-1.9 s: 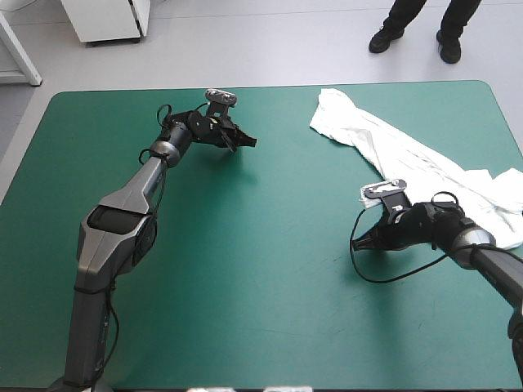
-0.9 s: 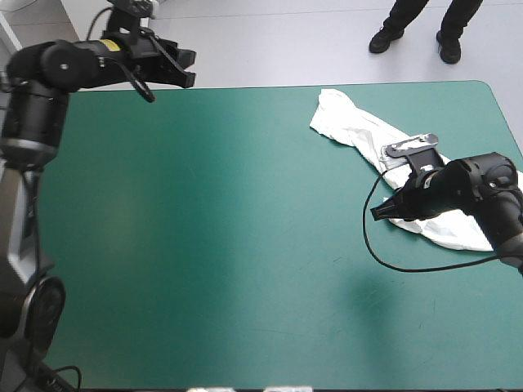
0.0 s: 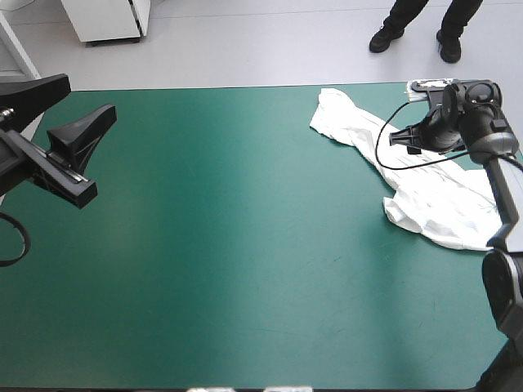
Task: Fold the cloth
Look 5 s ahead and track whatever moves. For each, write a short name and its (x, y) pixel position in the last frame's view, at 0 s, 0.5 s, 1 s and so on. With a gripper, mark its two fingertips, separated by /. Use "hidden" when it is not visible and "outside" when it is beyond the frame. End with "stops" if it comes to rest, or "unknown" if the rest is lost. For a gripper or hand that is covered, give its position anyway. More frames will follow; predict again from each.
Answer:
white T-shirt: (429, 180) (429, 180) (424, 178) (359, 188) (311, 221) (271, 247) stops
left gripper: (68, 78)/(114, 109) (103, 74)/(142, 100) (100, 70)/(140, 95) (90, 76)/(132, 102) (56, 85)/(103, 112) (30, 98)/(81, 123) (38, 124)/(85, 145) (65, 148)/(106, 161) (125, 167)/(155, 168) (186, 186)/(205, 175) (204, 191)/(217, 179)
right gripper: (413, 154)/(410, 131) (402, 173)/(403, 151) (398, 172)/(397, 168) (308, 202)/(306, 198) (264, 244)/(261, 240) (236, 271)/(230, 264) (274, 234)/(259, 214) (311, 219)/(293, 190) (349, 244)/(333, 212) (387, 269)/(374, 234) (382, 272)/(372, 240)

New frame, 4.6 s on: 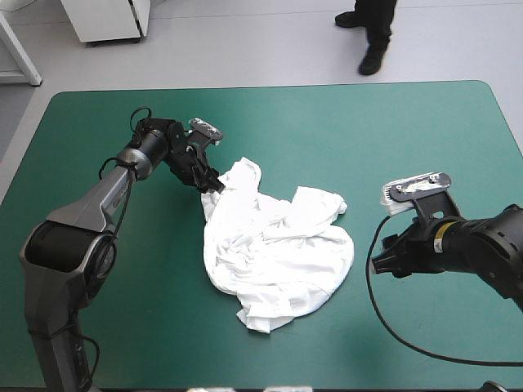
white T-shirt: (271, 247) (271, 247) (271, 247) (271, 247) (270, 247) (272, 240) (278, 211) (261, 190) (259, 217) (257, 243) (279, 230)
left gripper: (202, 191)/(218, 176) (205, 190)/(217, 180) (207, 189)/(215, 184) (210, 189)/(213, 187) (205, 191)/(209, 189) (193, 180)/(196, 180) (128, 130)/(130, 133) (7, 89)/(7, 93) (39, 121)/(41, 125) (74, 152)/(78, 157) (167, 180)/(171, 181)
right gripper: (397, 275)/(385, 240) (377, 270)/(367, 240) (356, 265)/(349, 240) (336, 260)/(331, 240) (340, 253)/(336, 242) (351, 228)/(349, 224) (393, 148)/(392, 142) (438, 89)/(439, 79) (407, 127)/(408, 118) (376, 164)/(377, 156) (342, 152)/(342, 148)

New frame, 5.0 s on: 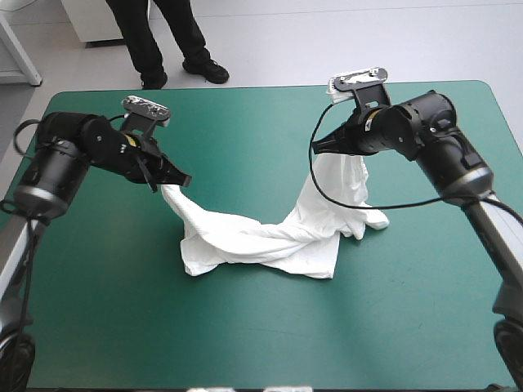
white T-shirt: (279, 230) (274, 228) (270, 226) stops
left gripper: (166, 180)/(169, 182) (173, 175)/(186, 167) (170, 173)/(188, 155) (146, 177)/(163, 152) (145, 178)/(161, 155) (163, 178)/(178, 159) (166, 178)/(180, 161) (173, 180)/(182, 171) (182, 180)/(186, 177) (186, 180)/(189, 178) (182, 170)/(186, 168)
right gripper: (342, 152)/(342, 148) (340, 158)/(337, 144) (347, 158)/(340, 134) (362, 186)/(348, 155) (359, 258)/(337, 226) (355, 265)/(333, 234) (353, 271)/(330, 241) (360, 281)/(335, 254) (350, 288)/(325, 266) (330, 286)/(307, 271) (332, 264)/(315, 253)

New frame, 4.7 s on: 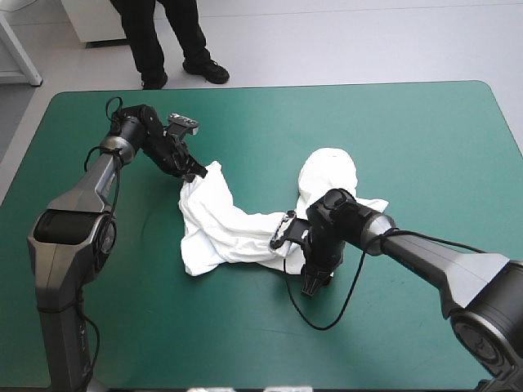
white T-shirt: (272, 226) (268, 223) (266, 218) (346, 182) (259, 217) (292, 278) (306, 261) (289, 258) (289, 250) stops
left gripper: (187, 180)/(190, 178) (178, 161)/(181, 159) (167, 140)/(170, 139) (98, 69)/(102, 75) (5, 113)/(9, 120) (42, 120)/(47, 128) (128, 146)/(131, 151) (165, 147)/(167, 149) (182, 140)/(185, 141) (190, 142)/(198, 133) (180, 141)/(195, 118)
right gripper: (326, 283)/(305, 270) (337, 247)/(325, 238) (352, 207)/(349, 202) (509, 60)/(514, 50) outside outside (405, 93)/(404, 87) (370, 116)/(368, 112) (381, 115)/(379, 112) (370, 128)/(367, 117) (376, 132)/(370, 108)

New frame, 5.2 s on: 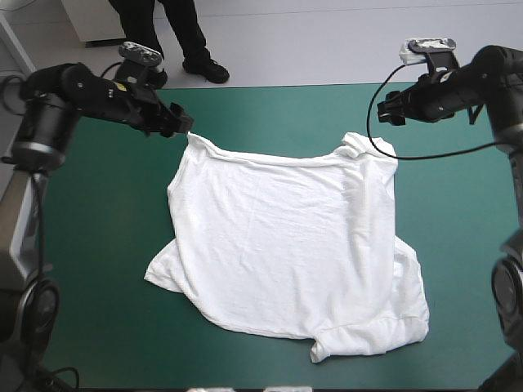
white T-shirt: (290, 246) (290, 246) (290, 246) (290, 246) (298, 240) (322, 227) (350, 213) (357, 207) stops
left gripper: (168, 135)/(182, 109) (103, 86)/(147, 112) (131, 109)/(170, 136) (150, 125)/(186, 152) (149, 127)/(185, 153) (149, 127)/(185, 151) (149, 119)/(186, 144) (148, 115)/(186, 141) (147, 124)/(184, 149) (131, 128)/(170, 152) (136, 138)/(167, 139)
right gripper: (396, 124)/(389, 96) (429, 265)/(419, 231) (411, 263)/(404, 234) (401, 260)/(397, 243) (427, 254)/(425, 249) (470, 218)/(468, 213) (491, 166)/(489, 161) (492, 154)/(490, 147) (494, 139)/(494, 122) (473, 142)/(463, 120) (418, 202)/(394, 177)

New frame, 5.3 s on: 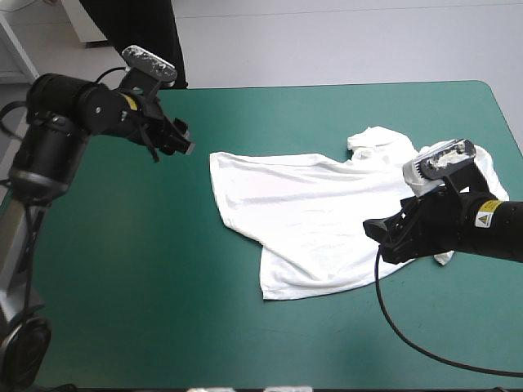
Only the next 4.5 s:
white T-shirt: (357, 207) (357, 207) (357, 207) (357, 207) (358, 207) (358, 207) (358, 206) (359, 206) (359, 207) (333, 178)
left gripper: (169, 152)/(186, 126) (186, 156)/(202, 134) (202, 160)/(217, 142) (216, 162)/(228, 149) (225, 161)/(231, 156) (229, 160)/(233, 158) (230, 160)/(233, 158) (230, 160)/(233, 158) (227, 153)/(230, 151) (206, 83)/(209, 82)
right gripper: (389, 257)/(365, 225) (374, 260)/(352, 231) (359, 263)/(338, 237) (339, 274)/(319, 252) (312, 297)/(290, 280) (291, 307)/(270, 294) (280, 300)/(266, 292) (273, 291)/(269, 287) (283, 282)/(280, 279) (327, 222)/(323, 217)

